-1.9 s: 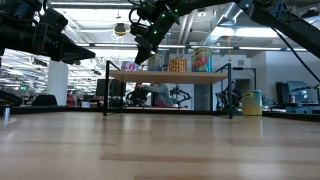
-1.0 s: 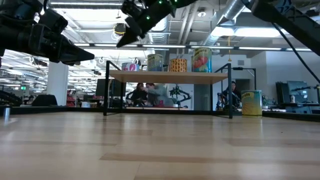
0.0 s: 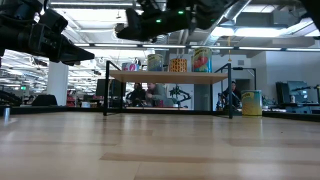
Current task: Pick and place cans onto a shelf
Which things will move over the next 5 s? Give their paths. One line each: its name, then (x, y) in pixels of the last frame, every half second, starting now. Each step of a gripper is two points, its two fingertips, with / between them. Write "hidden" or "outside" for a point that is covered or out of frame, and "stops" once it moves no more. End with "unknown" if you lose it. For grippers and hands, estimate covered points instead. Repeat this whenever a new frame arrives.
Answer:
yellow carrots can: (251, 103) (251, 103) (251, 103) (251, 103) (251, 103) (250, 103) (263, 99) (277, 95) (261, 85) (195, 84) (156, 91)
robot's right gripper: (117, 36)/(117, 36) (166, 36)/(166, 36) (235, 53)/(235, 53) (252, 71)/(253, 71) (248, 87)/(251, 85) (247, 95)/(249, 93) (257, 90)/(258, 90) (275, 77)/(275, 77) (268, 63)/(268, 63) (197, 60)/(197, 60) (155, 72)/(154, 72)

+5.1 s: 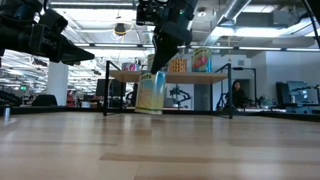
yellow carrots can: (150, 93) (149, 93) (147, 96) (145, 99) (145, 100) (145, 100) (145, 100) (141, 100) (154, 50) (155, 57) (154, 58)
robot's left gripper: (94, 56)/(94, 56) (94, 56)/(94, 56) (94, 56)/(94, 56) (94, 48)/(94, 48) (111, 45)/(111, 45) (137, 63)/(136, 63) (142, 81)/(140, 84) (140, 83)/(139, 83) (155, 33)/(155, 33) (157, 41)/(157, 41) (156, 45)/(156, 45)
robot's right gripper: (154, 74)/(154, 74) (152, 77)/(151, 77) (150, 80)/(149, 79) (163, 55)/(163, 55) (180, 47)/(180, 47) (194, 40)/(194, 41) stops

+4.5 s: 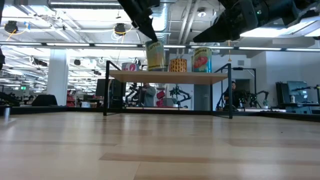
robot's left gripper: (157, 41)/(157, 41) (156, 45)/(156, 45) (156, 44)/(157, 44) (156, 44)/(156, 44) (152, 34)/(152, 34) (140, 53)/(140, 53) (147, 59)/(147, 59) (138, 42)/(138, 42) (117, 41)/(117, 41) (104, 43)/(104, 43) (94, 47)/(94, 47)
robot's right gripper: (194, 40)/(194, 40) (194, 40)/(194, 40) (194, 40)/(194, 40) (194, 40)/(194, 40) (195, 40)/(195, 40) (195, 39)/(195, 39) (195, 38)/(195, 39) (194, 38)/(194, 38) (205, 37)/(205, 37) (231, 36)/(231, 36) (242, 42)/(242, 42)

